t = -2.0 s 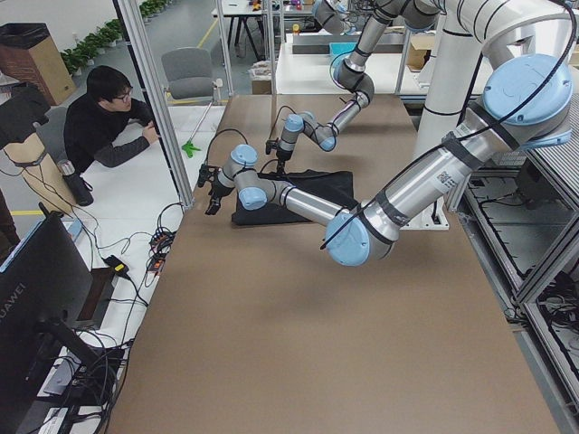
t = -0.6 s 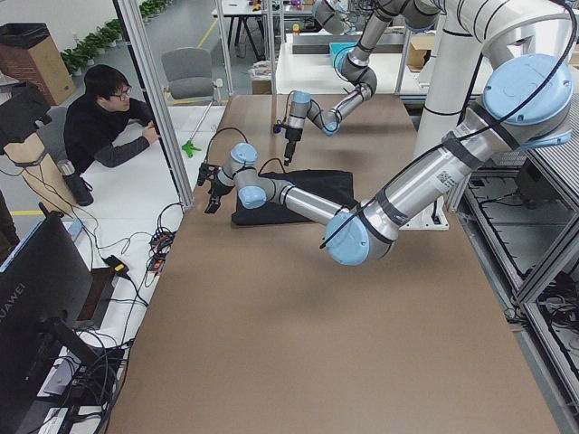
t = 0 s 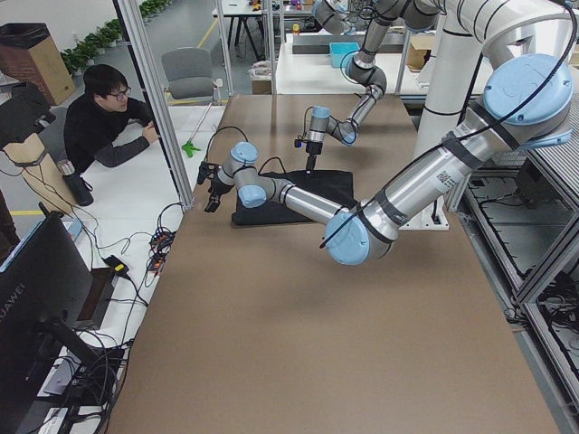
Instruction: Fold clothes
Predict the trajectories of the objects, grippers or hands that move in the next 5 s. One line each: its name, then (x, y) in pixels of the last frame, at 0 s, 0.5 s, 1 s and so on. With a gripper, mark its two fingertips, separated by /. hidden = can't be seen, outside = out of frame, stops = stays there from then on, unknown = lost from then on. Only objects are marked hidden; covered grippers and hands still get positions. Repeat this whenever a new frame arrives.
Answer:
left gripper: (205, 212)/(213, 212) (205, 212)/(213, 212) (205, 212)/(213, 213) (205, 213)/(213, 213) (205, 213)/(213, 214) (209, 212)/(216, 213) (214, 210)/(221, 212) (220, 209)/(225, 210) (251, 211)/(258, 212) (297, 215)/(305, 215) (334, 221)/(341, 218)
right gripper: (307, 173)/(310, 174) (311, 170)/(316, 170) (316, 167)/(322, 167) (321, 166)/(328, 166) (330, 173)/(337, 173) (332, 176)/(337, 176) (331, 179)/(335, 179) (330, 181)/(332, 181) (328, 180)/(330, 180) (327, 178)/(329, 178) (326, 176)/(327, 176)

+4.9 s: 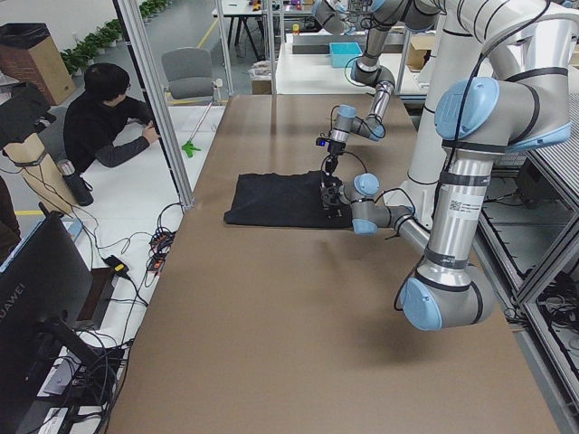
black garment: (289, 201) (289, 200) (289, 200) (289, 199) (289, 199) (290, 198) (294, 194) (307, 191) (308, 190) (302, 190) (299, 190)
left gripper: (330, 219)/(339, 217) (344, 225)/(346, 222) (356, 231)/(353, 226) (355, 227)/(352, 223) (353, 223)/(351, 220) (352, 218)/(350, 216) (352, 209)/(350, 208) (356, 195)/(355, 193) (343, 188)/(341, 186) (319, 184)/(318, 183) (302, 184)/(302, 183)
right gripper: (326, 176)/(327, 176) (325, 175)/(327, 175) (325, 174)/(327, 174) (325, 173)/(327, 173) (325, 173)/(327, 173) (327, 171)/(329, 171) (334, 162)/(336, 162) (350, 155)/(351, 155) (342, 154)/(344, 154) (321, 155)/(323, 156) (306, 157)/(308, 157)

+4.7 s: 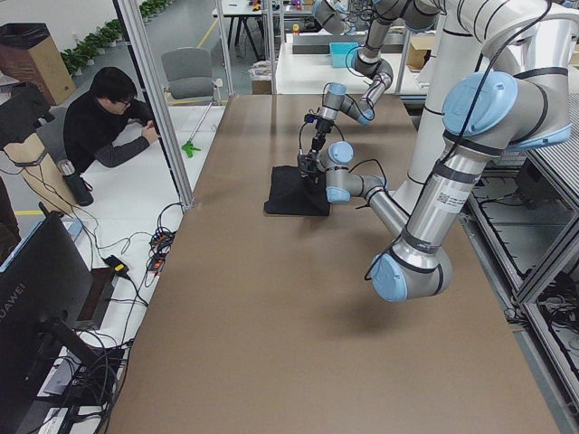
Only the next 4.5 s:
left gripper: (308, 183)/(307, 181) (298, 186)/(297, 184) (287, 190)/(287, 188) (276, 194)/(276, 192) (263, 198)/(266, 198) (249, 203)/(256, 204) (237, 206)/(244, 207) (225, 209)/(232, 209) (213, 211)/(220, 212) (146, 253)/(153, 255)
right gripper: (310, 156)/(312, 156) (302, 158)/(304, 158) (294, 160)/(295, 161) (288, 164)/(291, 164) (288, 170)/(292, 171) (288, 177)/(293, 178) (276, 165)/(280, 166) (260, 148)/(264, 148) (244, 131)/(248, 131) (254, 90)/(259, 89)

